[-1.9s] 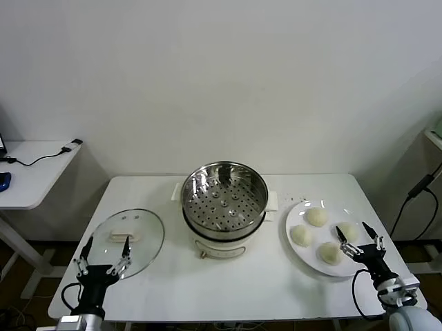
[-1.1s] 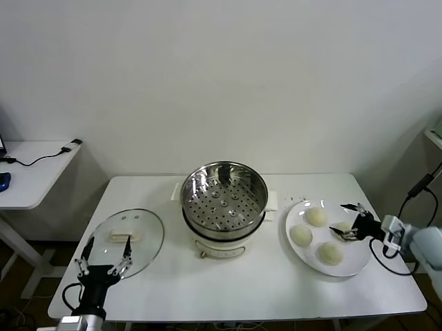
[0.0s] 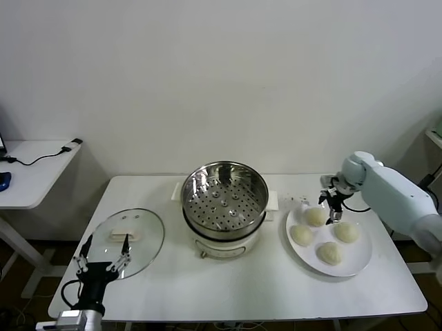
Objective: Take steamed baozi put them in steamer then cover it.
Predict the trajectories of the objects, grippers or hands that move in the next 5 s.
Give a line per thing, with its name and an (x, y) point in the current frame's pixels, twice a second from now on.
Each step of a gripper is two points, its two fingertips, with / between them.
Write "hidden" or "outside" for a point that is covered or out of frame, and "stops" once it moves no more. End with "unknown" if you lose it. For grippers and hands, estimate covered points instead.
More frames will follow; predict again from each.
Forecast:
white baozi: (316, 217) (316, 217) (297, 197) (279, 177) (261, 157) (240, 173) (229, 186) stops
robot's left gripper: (93, 235)/(127, 234) (93, 236)/(127, 235) (92, 238)/(126, 237) (92, 239)/(126, 239) (91, 243)/(125, 242) (91, 242)/(124, 241) (92, 243)/(126, 242) (92, 243)/(125, 242) (91, 241)/(125, 240) (91, 243)/(126, 241) (91, 246)/(125, 245)
robot's right gripper: (320, 206)/(326, 226) (317, 209)/(323, 228) (317, 206)/(323, 223) (294, 172)/(305, 188) (244, 153)/(263, 163) (219, 175)/(240, 177) (219, 186)/(240, 186) (218, 180)/(242, 181) (245, 155)/(268, 168) (303, 182)/(313, 205) (311, 219)/(317, 241)

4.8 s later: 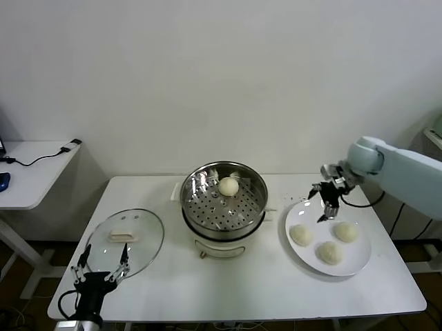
white baozi: (301, 235) (301, 234) (301, 232) (300, 230) (268, 199) (236, 167) (209, 188) (205, 204) stops
robot's left gripper: (92, 244)/(126, 243) (91, 248)/(126, 247) (91, 249)/(125, 248) (92, 249)/(126, 248) (98, 247)/(132, 247) (103, 245)/(137, 246) (102, 244)/(137, 245) (103, 243)/(137, 244) (104, 241)/(138, 243) (107, 241)/(141, 243) (103, 244)/(137, 247)
robot's right gripper: (312, 208)/(319, 231) (305, 224)/(310, 246) (301, 227)/(304, 247) (302, 216)/(305, 234) (287, 163)/(290, 181) (232, 154)/(235, 173) (208, 186)/(212, 205) (206, 197)/(209, 218) (216, 185)/(220, 207) (270, 173)/(276, 197) (315, 214)/(322, 238)

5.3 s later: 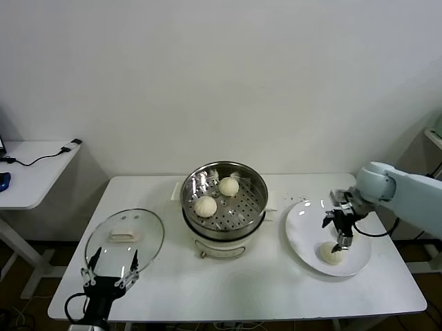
white baozi: (331, 253) (331, 253) (331, 252) (310, 205) (272, 173) (235, 194) (228, 219) (228, 221) stops
robot's left gripper: (102, 247)/(137, 250) (104, 248)/(138, 251) (104, 249)/(137, 251) (104, 249)/(138, 252) (103, 251)/(137, 254) (101, 254)/(135, 256) (100, 256)/(134, 258) (101, 256)/(135, 258) (101, 253)/(135, 255) (103, 253)/(137, 256) (105, 254)/(139, 257)
robot's right gripper: (327, 232)/(335, 256) (330, 242)/(337, 266) (328, 242)/(334, 261) (306, 198)/(319, 215) (251, 167)/(273, 174) (221, 202)/(244, 201) (216, 225)/(240, 222) (214, 222)/(241, 219) (230, 186)/(257, 195) (293, 175)/(305, 198) (339, 205)/(347, 227)

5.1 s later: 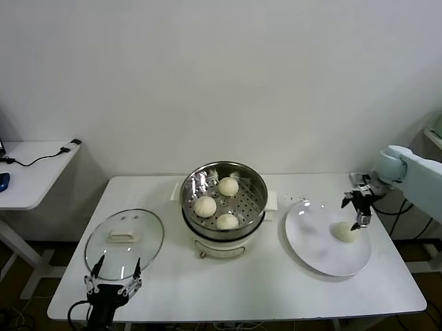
white baozi: (347, 232) (347, 232) (341, 225) (321, 200) (300, 176) (267, 167) (248, 182) (245, 201) stops
robot's right gripper: (346, 211)/(354, 233) (352, 221)/(359, 243) (344, 222)/(351, 243) (343, 219)/(347, 237) (308, 172)/(310, 189) (262, 157)/(265, 175) (247, 178)/(251, 196) (247, 195)/(251, 212) (247, 189)/(252, 210) (250, 160)/(253, 183) (260, 152)/(251, 175)

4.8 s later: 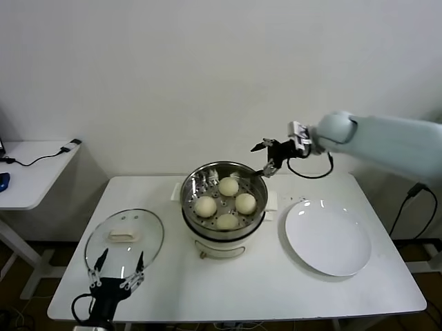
glass lid with white handle: (125, 243) (125, 243) (125, 243) (125, 243) (125, 243) (125, 243) (123, 243) (116, 238) (97, 224) (141, 209) (185, 194)
robot's left gripper: (109, 248)/(142, 251) (105, 244)/(139, 249) (100, 233)/(129, 247) (118, 231)/(126, 248) (123, 222)/(126, 239) (119, 212)/(122, 228) (120, 215)/(122, 222) (115, 214)/(115, 215) (93, 196)/(94, 197) (116, 170)/(117, 172) (177, 163)/(177, 165)
robot's right gripper: (254, 153)/(251, 177) (272, 155)/(258, 175) (305, 174)/(285, 186) (322, 203)/(301, 212) (331, 215)/(309, 224) (333, 221)/(311, 229) (333, 226)/(311, 235) (337, 227)/(315, 236) (336, 224)/(315, 233) (333, 217)/(312, 226) (334, 214)/(313, 223)

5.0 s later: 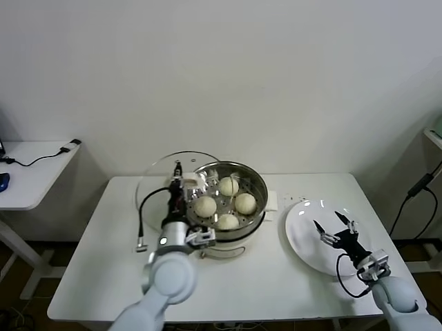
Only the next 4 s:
glass lid with white handle: (185, 194) (200, 194) (215, 194) (224, 194) stops
robot's left gripper: (177, 163)/(177, 165) (213, 163)/(214, 165) (221, 164)/(222, 166) (221, 168)/(221, 170) (219, 169)/(219, 171) (216, 165)/(217, 176) (214, 167)/(218, 188) (175, 175)/(189, 195) (132, 207)/(160, 220)
robot's right gripper: (334, 214)/(313, 223) (338, 213)/(317, 222) (338, 214)/(317, 223) (339, 216)/(318, 225) (339, 217)/(318, 226) (341, 217)/(320, 226) (343, 217)/(321, 226) (343, 218)/(321, 227) (337, 213)/(315, 221)

